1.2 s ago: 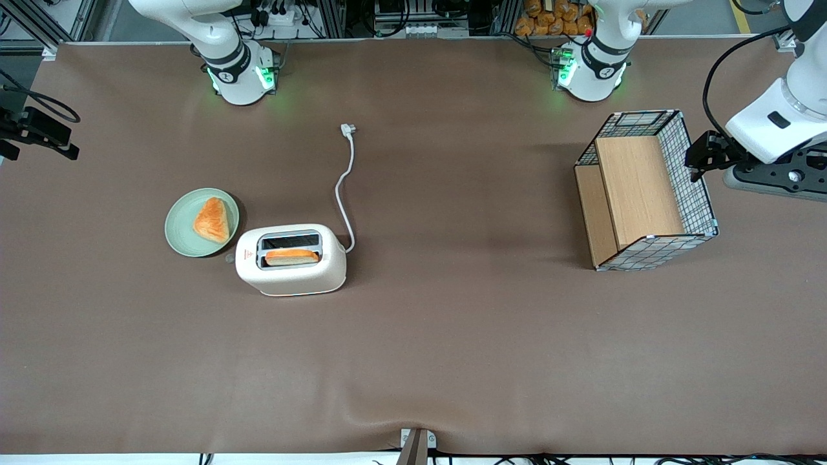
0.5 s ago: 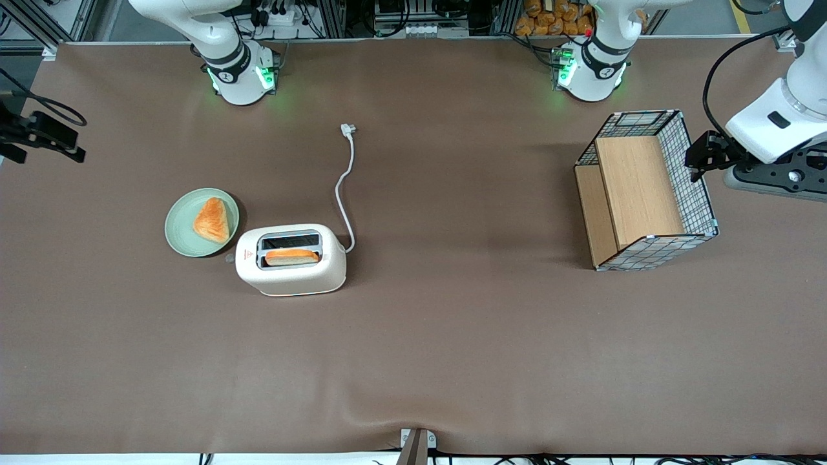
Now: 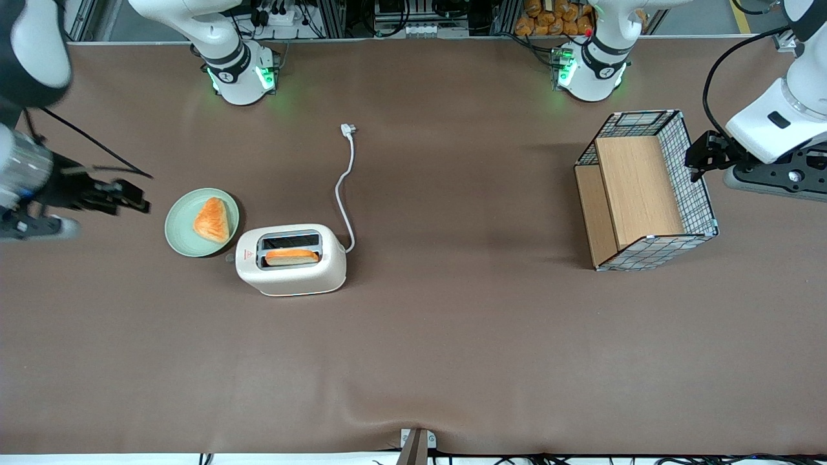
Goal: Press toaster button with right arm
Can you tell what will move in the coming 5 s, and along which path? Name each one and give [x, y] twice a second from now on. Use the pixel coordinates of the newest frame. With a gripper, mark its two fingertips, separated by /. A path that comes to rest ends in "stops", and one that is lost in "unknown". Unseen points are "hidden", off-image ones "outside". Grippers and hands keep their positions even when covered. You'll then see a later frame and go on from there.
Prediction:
gripper: [116, 209]/[147, 207] [200, 239]/[200, 239] [218, 253]/[218, 253] [231, 252]/[231, 252] [230, 253]/[231, 253] [232, 255]/[232, 255] [235, 256]/[235, 256] [240, 259]/[240, 259] stops

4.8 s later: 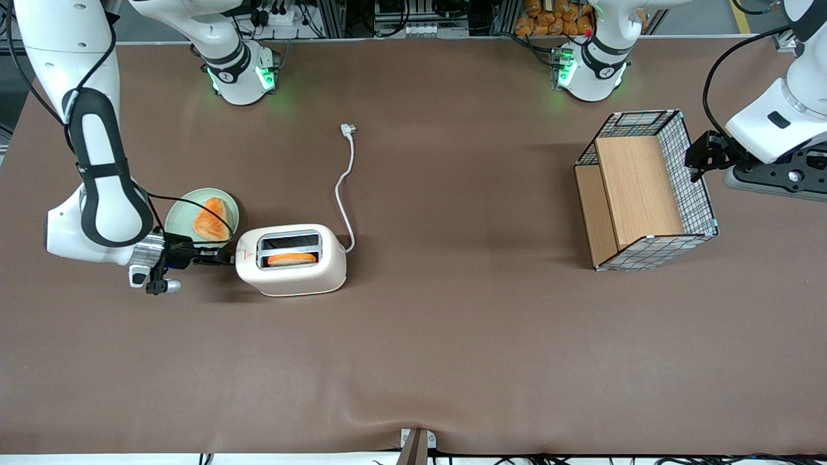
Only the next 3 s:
gripper: [243, 262]/[243, 262] [244, 262]/[244, 262] [237, 266]/[237, 266] [198, 264]/[204, 263] [127, 239]/[152, 236] [44, 185]/[94, 180] [47, 166]/[96, 165]

